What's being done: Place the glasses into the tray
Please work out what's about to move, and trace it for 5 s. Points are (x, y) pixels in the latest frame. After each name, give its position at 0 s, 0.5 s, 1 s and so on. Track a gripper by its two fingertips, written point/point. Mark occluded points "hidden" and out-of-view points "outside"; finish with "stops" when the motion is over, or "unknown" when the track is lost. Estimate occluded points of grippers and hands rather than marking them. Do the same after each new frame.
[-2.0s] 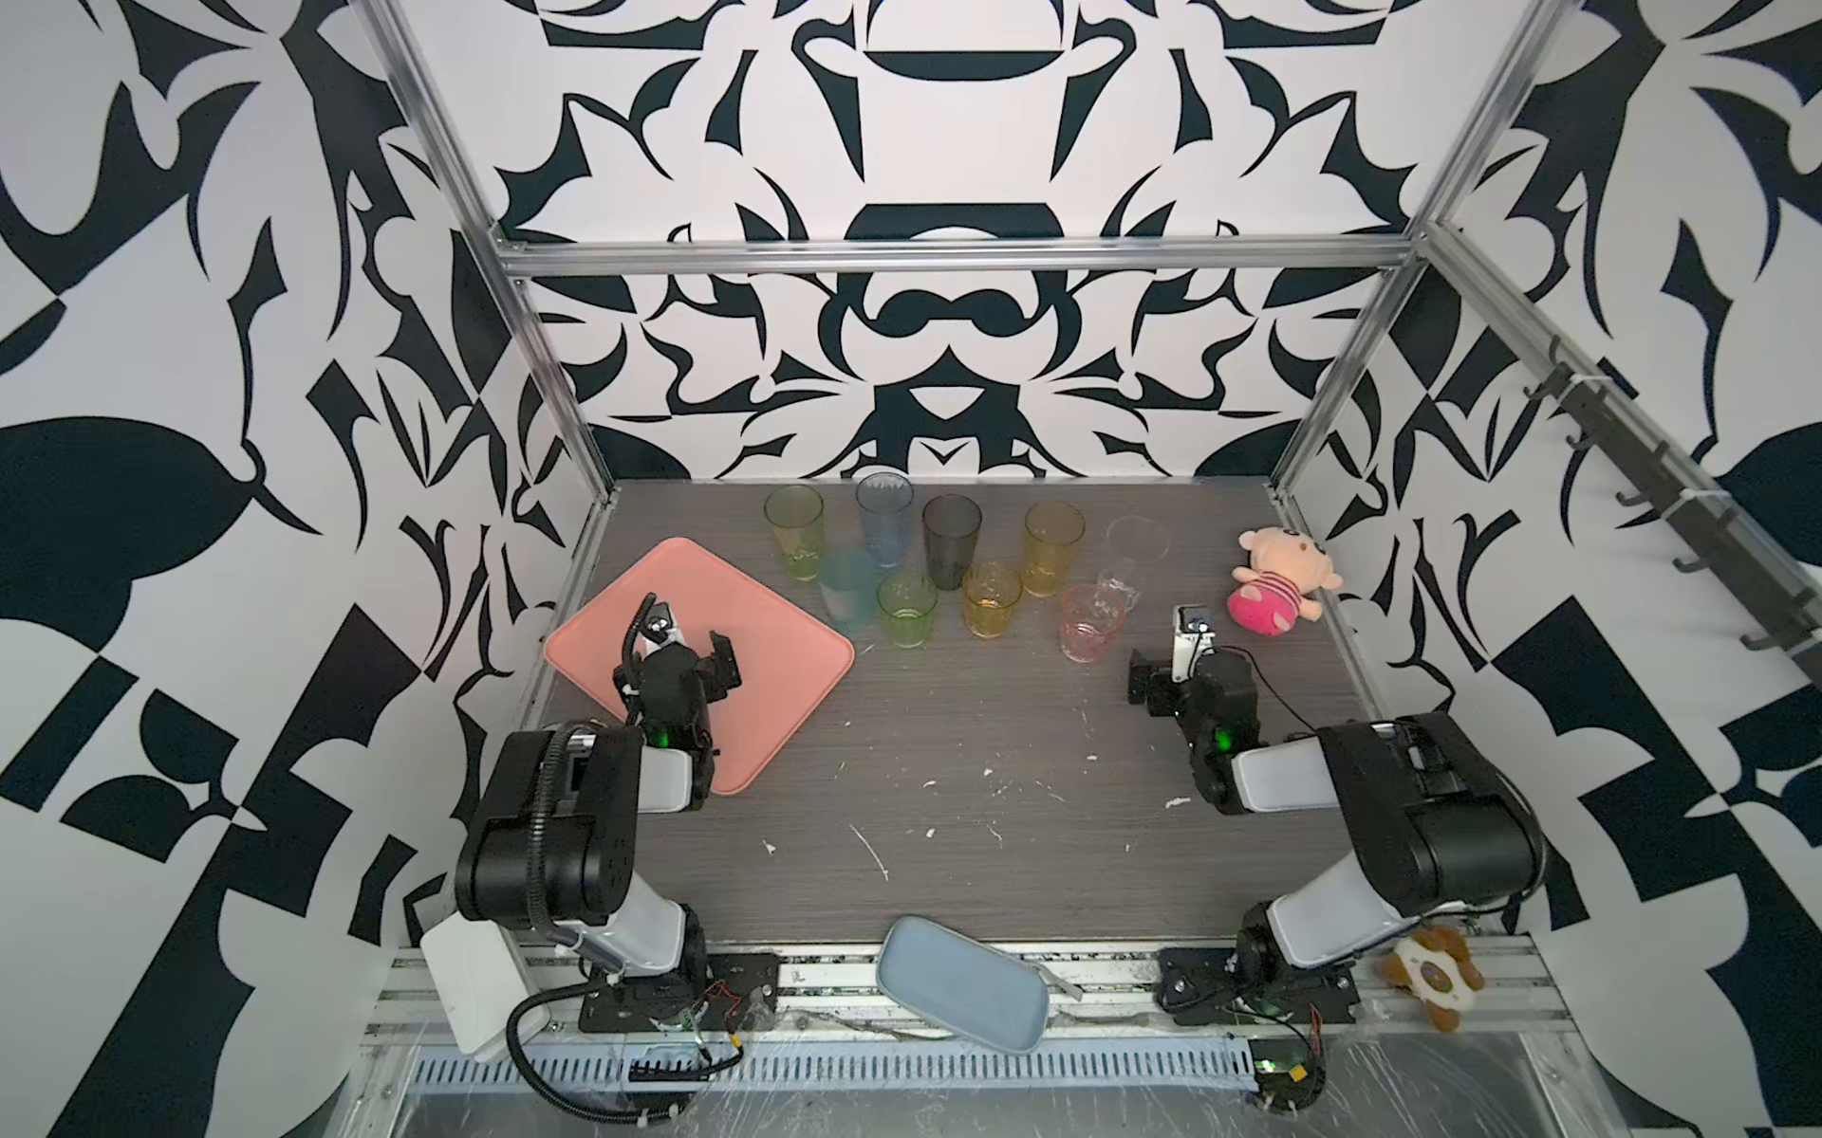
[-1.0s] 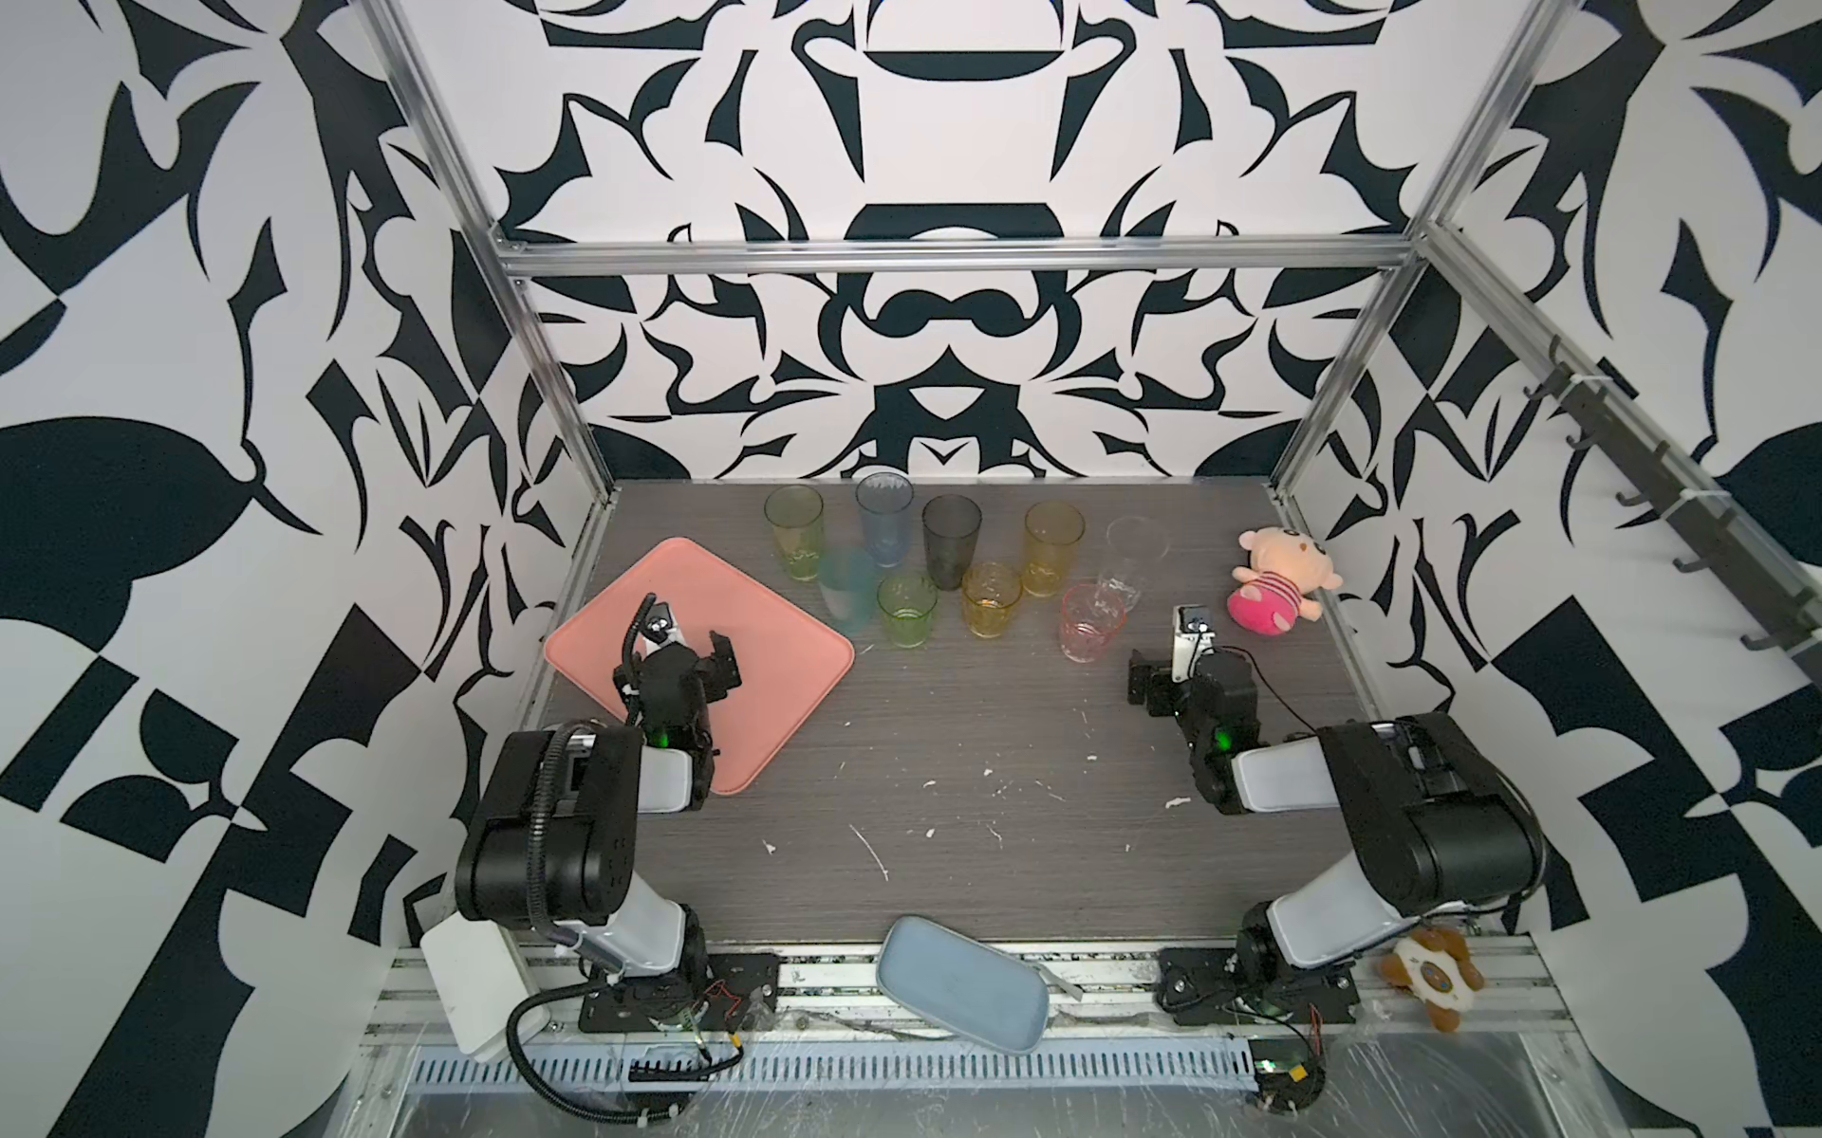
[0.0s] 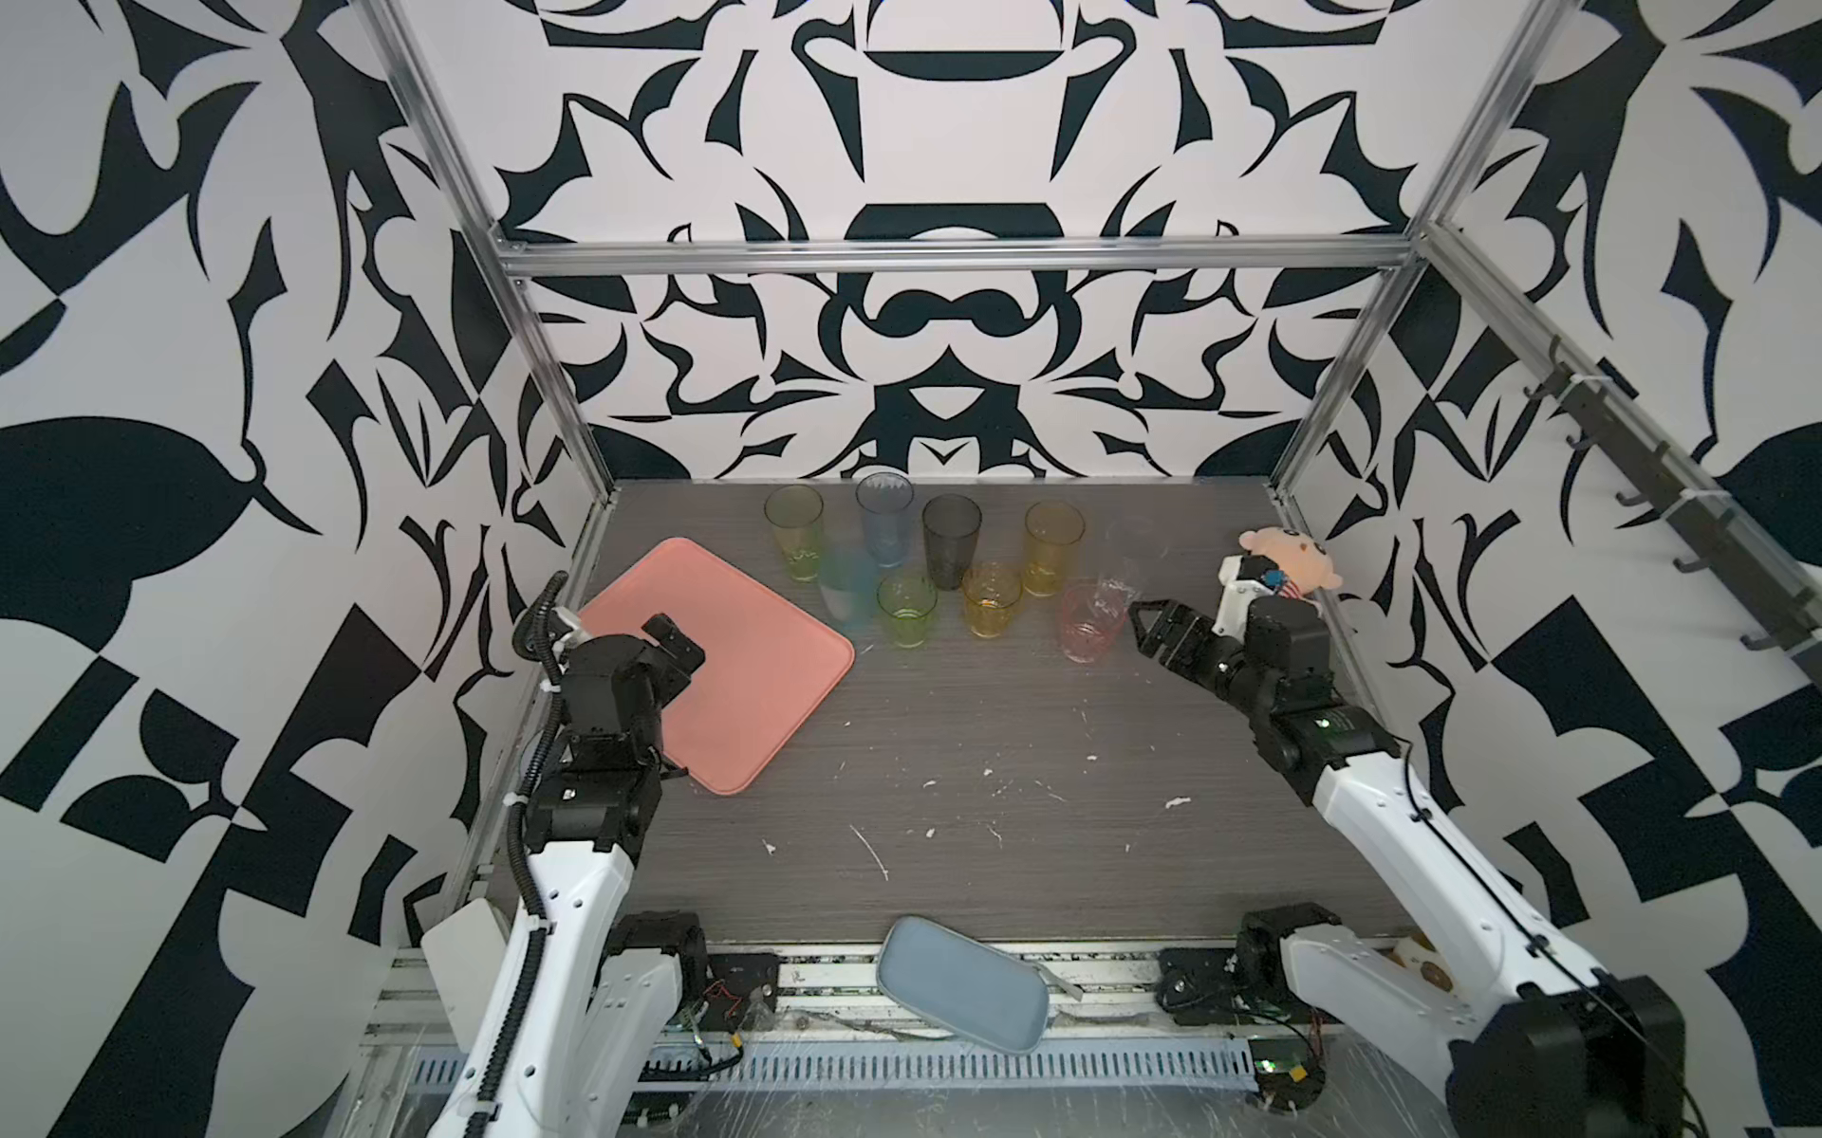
pink tray: (700, 663) (700, 663) (700, 663) (700, 663) (700, 663) (700, 663) (718, 670) (760, 697) (814, 728) (870, 751) (936, 774)
robot's left gripper: (605, 674)/(666, 618) (663, 717)/(724, 667) (649, 728)/(711, 677) (636, 732)/(700, 680) (624, 733)/(690, 680) (623, 736)/(689, 683) (622, 738)/(687, 684) (622, 737)/(688, 684) (627, 737)/(692, 685) (632, 732)/(696, 681) (641, 727)/(703, 676)
robot's right gripper: (1128, 609)/(1173, 633) (939, 661)/(994, 668) (815, 685)/(876, 690) (792, 693)/(849, 698) (786, 701)/(835, 705) (797, 708)/(829, 711) (821, 718)/(845, 720) (879, 747)/(895, 747) (946, 772)/(953, 772) (1018, 783)/(1021, 784) (1097, 783)/(1098, 783)

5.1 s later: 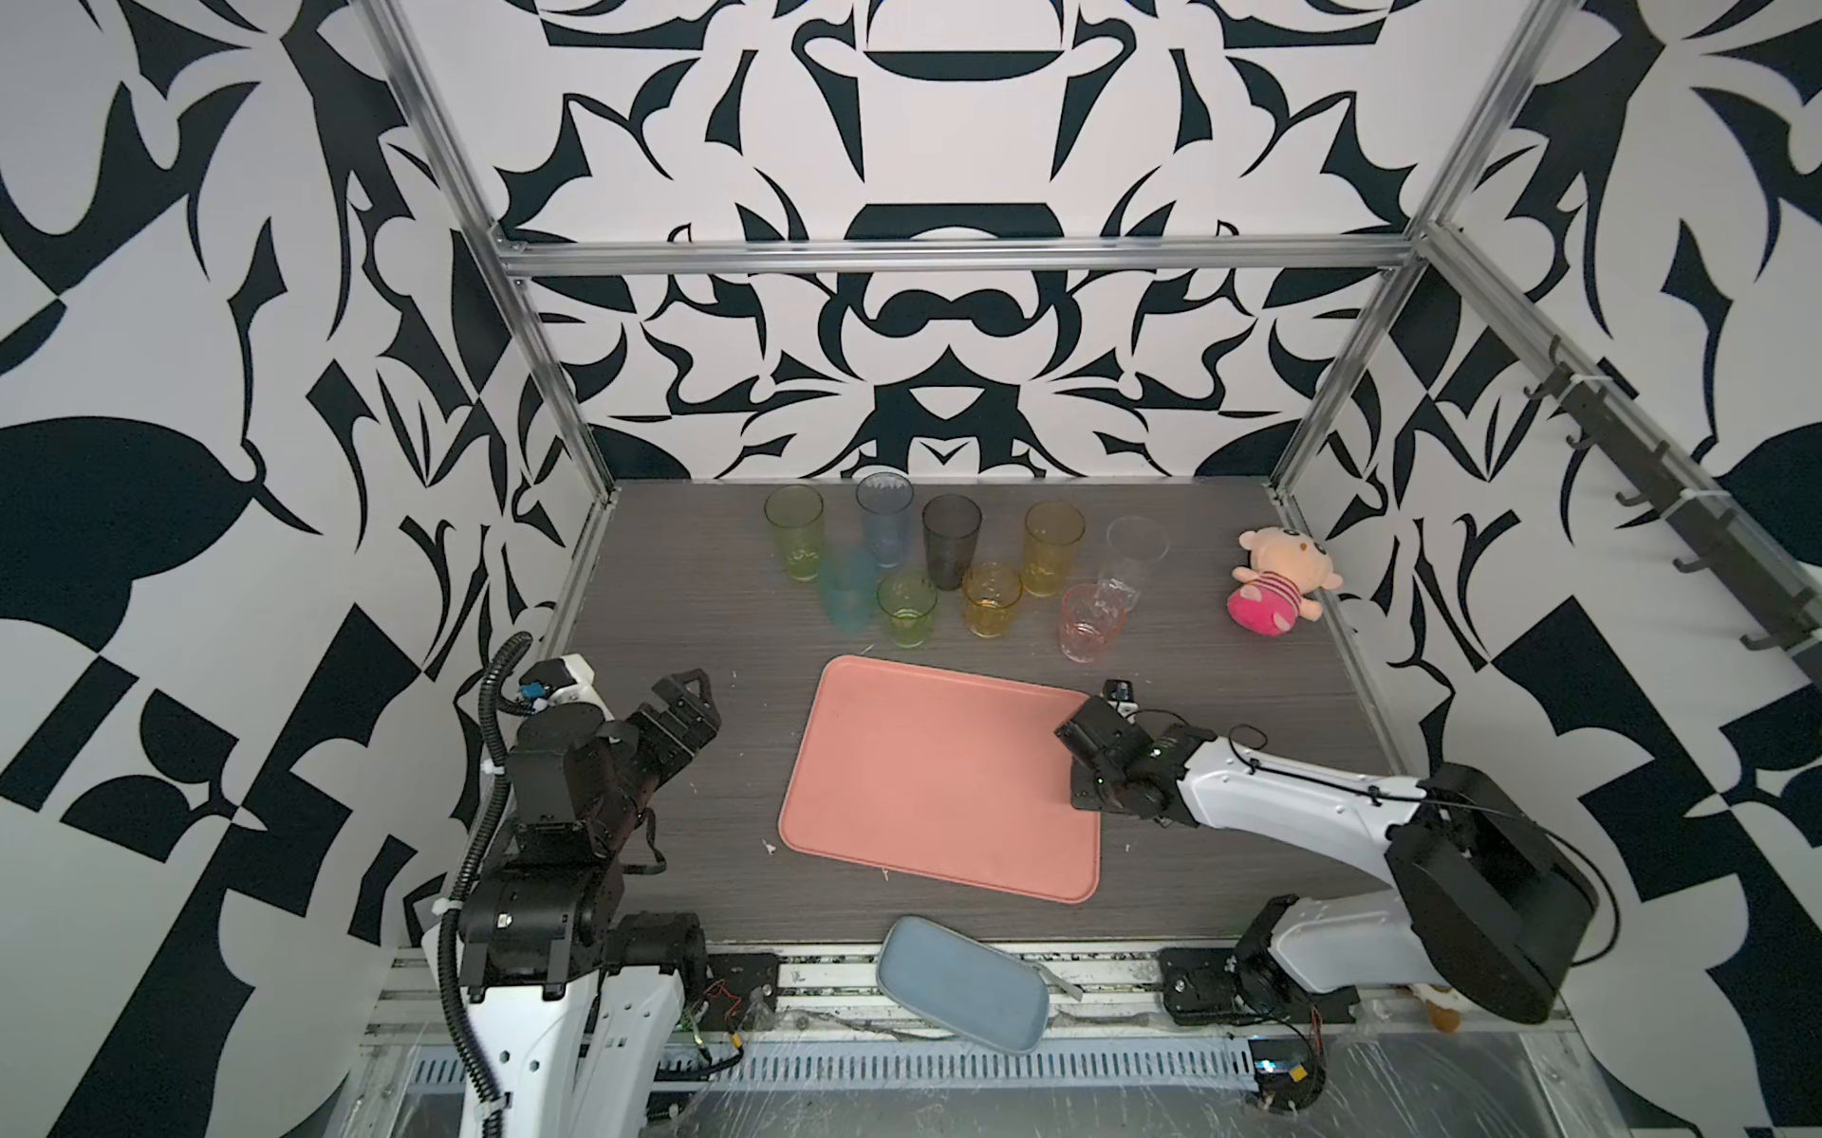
robot's left gripper: (642, 726)/(704, 675) (648, 721)/(708, 670) (654, 718)/(713, 669) (657, 719)/(715, 669) (668, 718)/(727, 668) (680, 654)/(739, 606) (690, 577)/(747, 532) (706, 526)/(755, 491) (739, 515)/(776, 492) (761, 525)/(778, 515) (759, 528)/(763, 526)
robot's right gripper: (1102, 782)/(1103, 783) (1092, 770)/(1093, 770) (1097, 762)/(1097, 762) (1096, 750)/(1099, 750) (1079, 716)/(1101, 714) (1048, 632)/(1085, 624) (1018, 643)/(1073, 627) (974, 675)/(1027, 649) stops

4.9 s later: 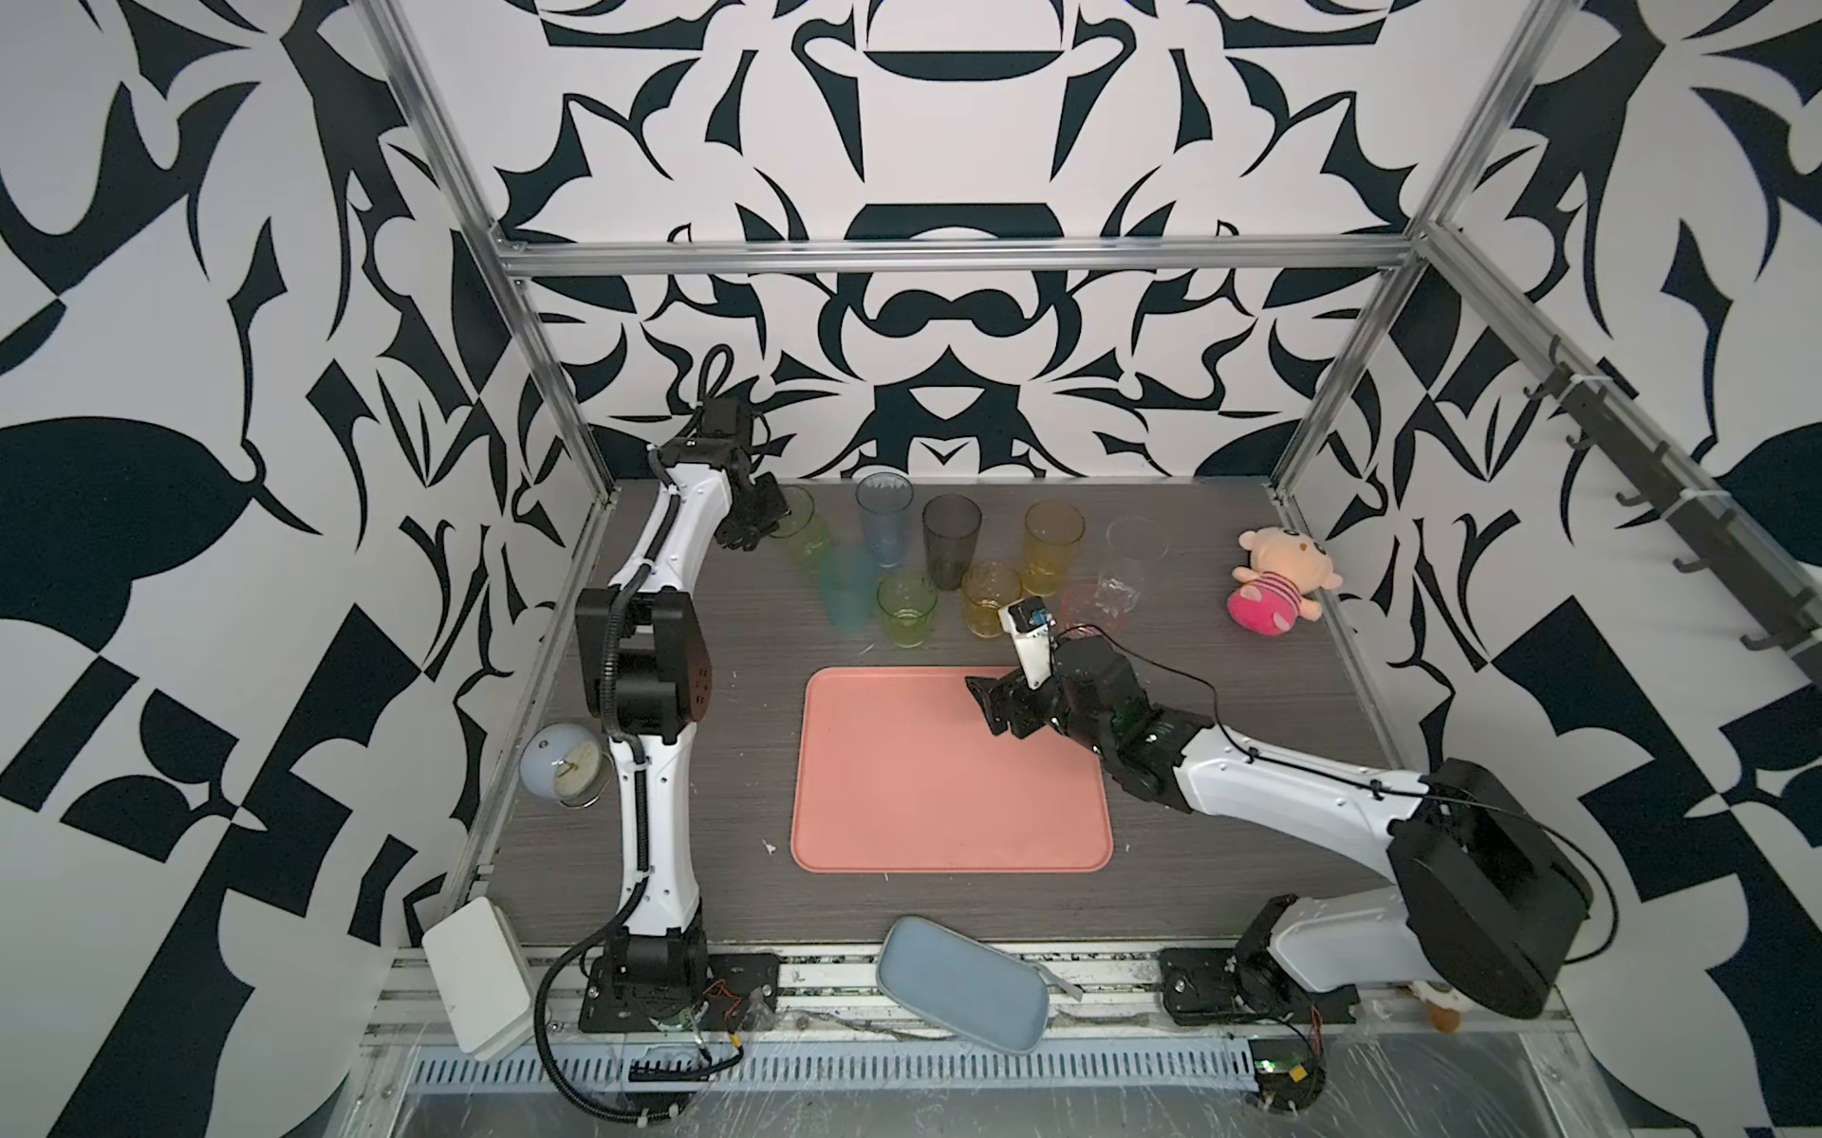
tall yellow-green glass: (797, 526) (777, 529) (746, 541) (777, 592) (823, 632) (836, 650) (843, 659) stops
robot's left gripper: (761, 526)/(766, 524) (736, 528)/(740, 526) (703, 536)/(709, 534) (735, 584)/(740, 583) (781, 619)/(787, 618) (798, 639)/(803, 638) (810, 647)/(815, 646) (812, 653)/(817, 653) (806, 656)/(825, 653) (800, 624)/(830, 619) (801, 536)/(843, 530)

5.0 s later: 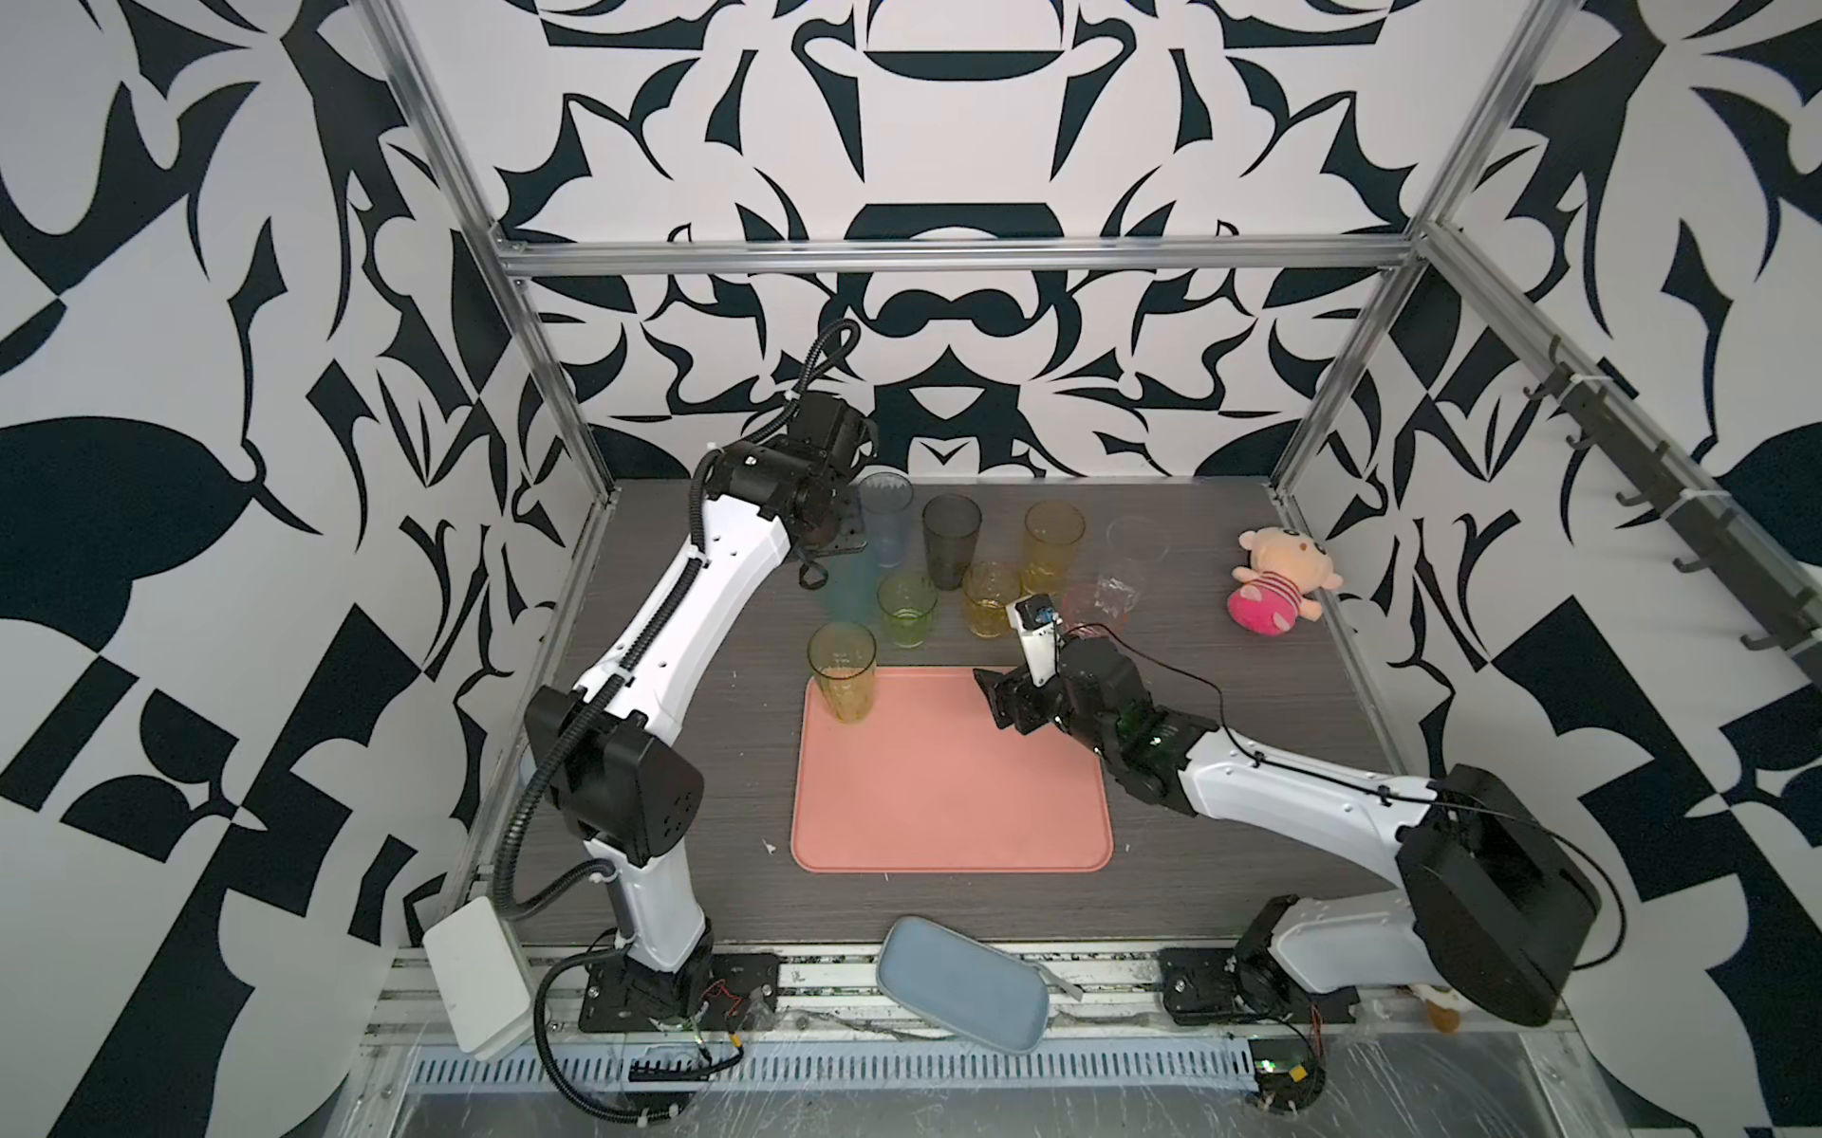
tall blue glass: (883, 518) (883, 518) (883, 518) (883, 518) (883, 518) (883, 518) (882, 514) (876, 508) (857, 489) (838, 470) (789, 505)
robot's left gripper: (801, 536)/(843, 530) (815, 505)/(858, 500) (819, 497)/(862, 490) (834, 497)/(874, 487) (841, 501)/(878, 491) (844, 504)/(871, 495) (850, 501)/(862, 497) (844, 500)/(848, 499) (831, 499)/(835, 497) (800, 458)/(804, 456) (738, 505)/(744, 504)

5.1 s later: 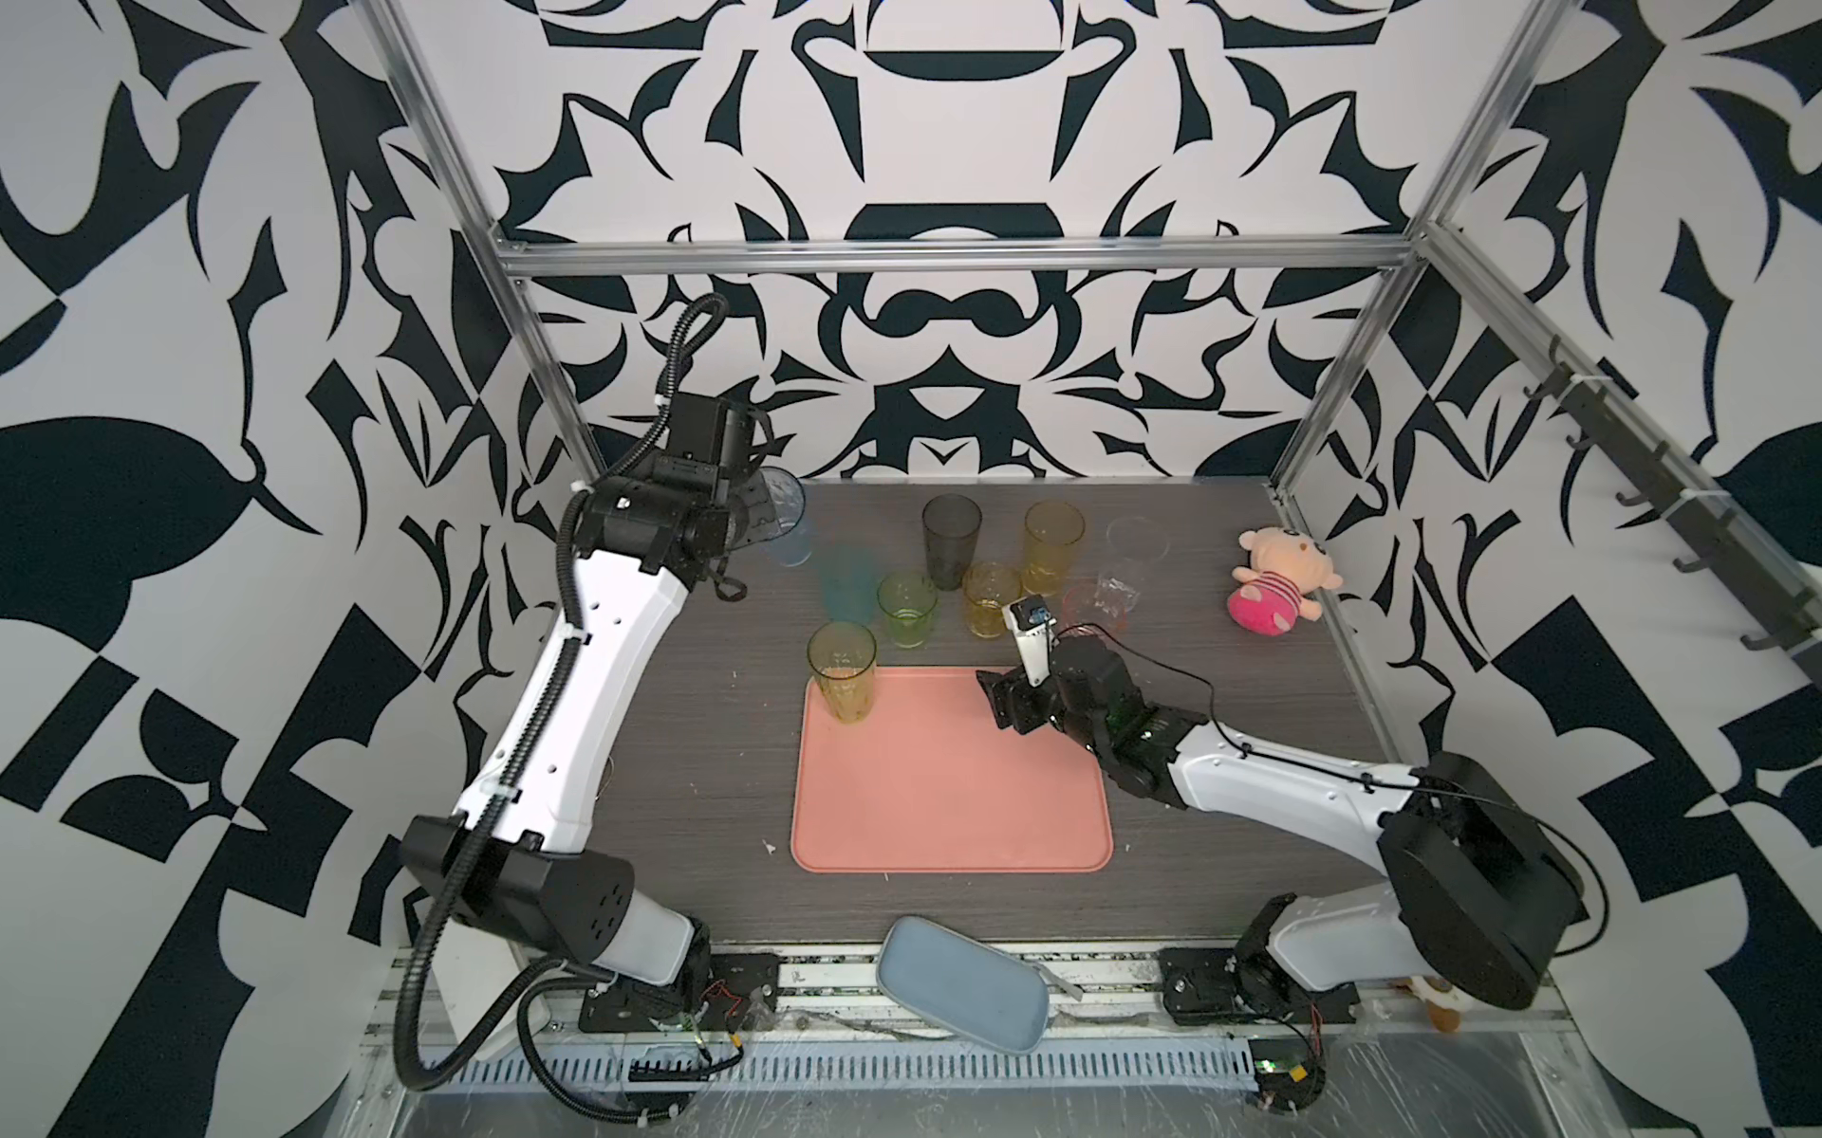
tall blue glass: (777, 515) (729, 589) (714, 681) (749, 751) (794, 760) (834, 748) stops
robot's left gripper: (726, 512)/(731, 510) (675, 585)/(682, 583) (660, 673)/(667, 672) (701, 741)/(707, 739) (752, 749)/(757, 748) (794, 737)/(800, 736) (807, 728)/(813, 726) (812, 726)/(817, 725) (813, 724)/(818, 723) (808, 724)/(816, 722) (798, 723)/(817, 720)

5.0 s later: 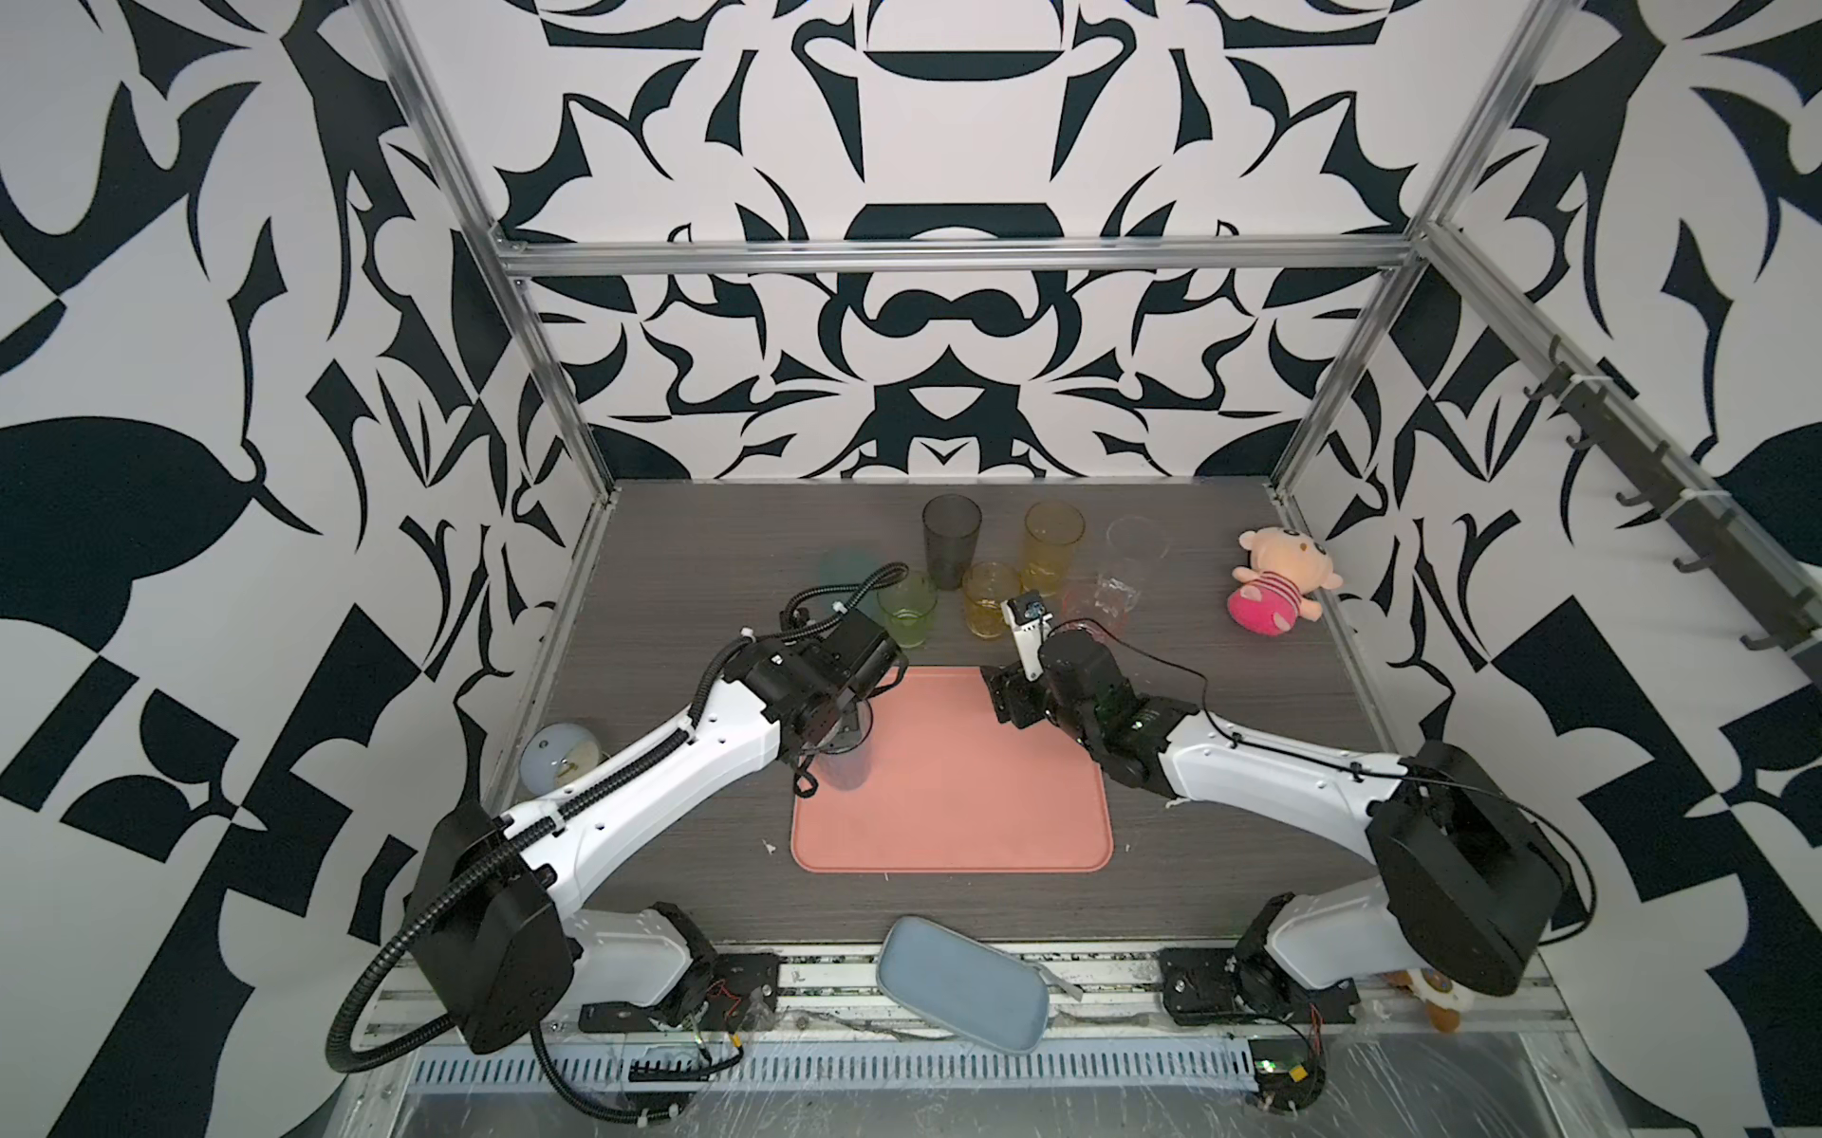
robot's left gripper: (798, 723)/(817, 720) (797, 708)/(829, 702) (793, 648)/(842, 641) (800, 570)/(869, 565) (814, 515)/(895, 508) (830, 498)/(904, 485) (862, 498)/(931, 484) (881, 509)/(944, 494) (904, 521)/(936, 511) (914, 522)/(931, 516) (913, 523)/(918, 521)
robot's right gripper: (982, 670)/(1033, 647) (982, 670)/(1033, 647) (985, 667)/(1036, 645) (995, 660)/(1049, 639) (996, 658)/(1051, 638) (995, 658)/(1059, 635) (1006, 648)/(1076, 626) stops

